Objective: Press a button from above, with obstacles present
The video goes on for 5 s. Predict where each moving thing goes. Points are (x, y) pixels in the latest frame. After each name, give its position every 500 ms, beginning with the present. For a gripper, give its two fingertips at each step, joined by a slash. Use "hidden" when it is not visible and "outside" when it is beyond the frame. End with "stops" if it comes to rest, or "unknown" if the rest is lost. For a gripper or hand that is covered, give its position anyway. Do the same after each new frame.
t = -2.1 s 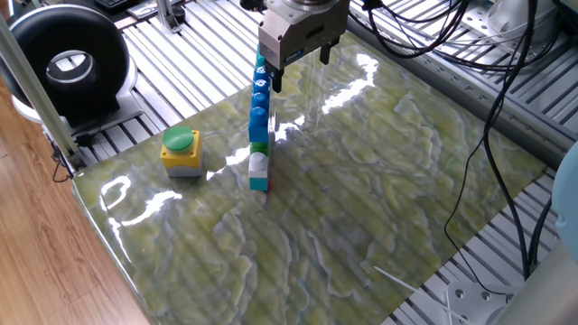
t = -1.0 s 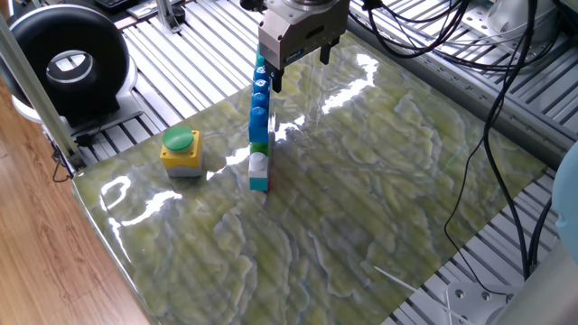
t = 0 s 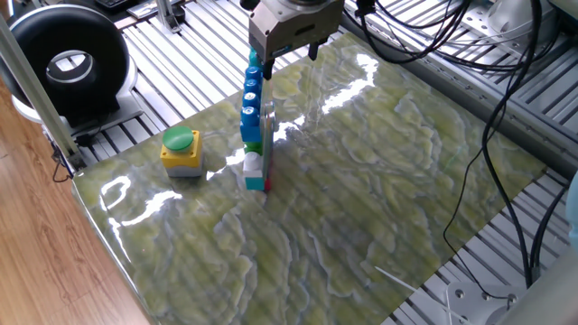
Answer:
gripper: (286, 70)/(290, 69) (286, 68)/(289, 67) (287, 67)/(290, 66) (289, 66)/(292, 65) (288, 66)/(291, 65) (288, 67)/(291, 66) (289, 65)/(292, 64) (288, 64)/(291, 62) (294, 54)/(296, 52) (267, 41)/(270, 39) (237, 46)/(240, 44)

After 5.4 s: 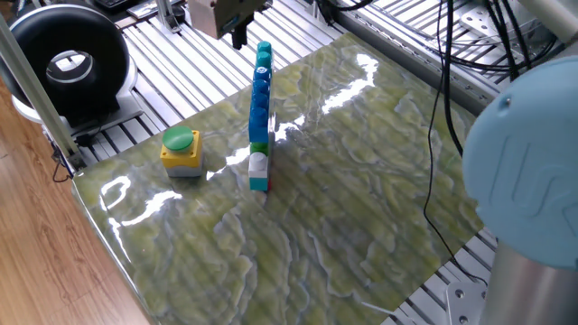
gripper: (239, 48)/(242, 46) (238, 45)/(241, 43) (207, 48)/(209, 46) (190, 70)/(192, 68) (183, 85)/(185, 83) (173, 97)/(175, 94) (169, 107)/(171, 104) (166, 115)/(167, 112) (169, 120)/(170, 117) (171, 123)/(173, 121) (172, 127)/(173, 124)

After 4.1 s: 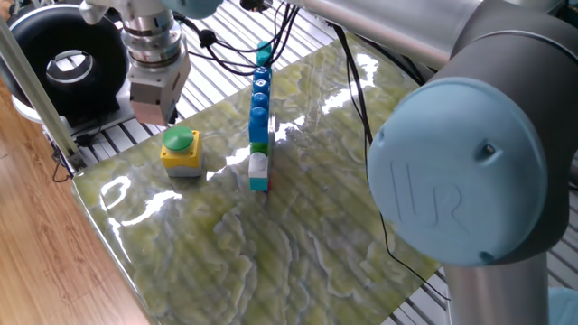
gripper: (169, 121)/(171, 118) (172, 124)/(173, 121) (172, 128)/(173, 125) (181, 130)/(182, 128) (182, 135)/(183, 132) (176, 135)/(177, 132) (169, 132)/(170, 129) stops

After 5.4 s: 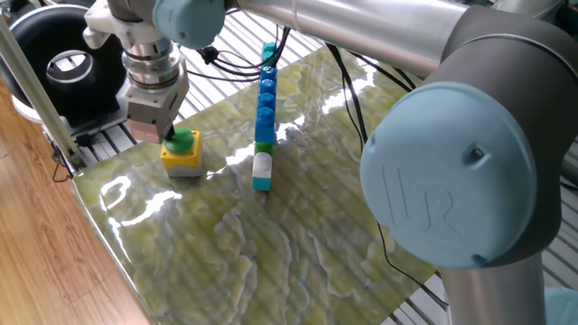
gripper: (171, 136)/(172, 133) (170, 136)/(171, 133) (166, 132)/(168, 129) (167, 127)/(168, 124) (170, 118)/(171, 116) (172, 112)/(174, 109) (179, 110)/(180, 107) (180, 110)/(181, 107) (178, 109)/(180, 106) stops

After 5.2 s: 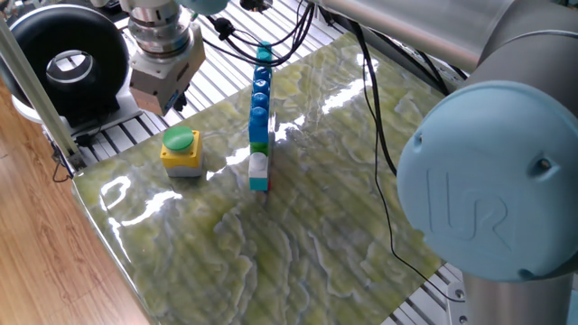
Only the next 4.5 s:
gripper: (179, 107)/(181, 104) (180, 94)/(182, 92) (194, 66)/(196, 63) (223, 50)/(225, 48) (244, 47)/(246, 44) (254, 45)/(256, 43) (255, 44)/(257, 42) (252, 47)/(254, 45) (273, 33)/(275, 31) (294, 34)/(296, 32)

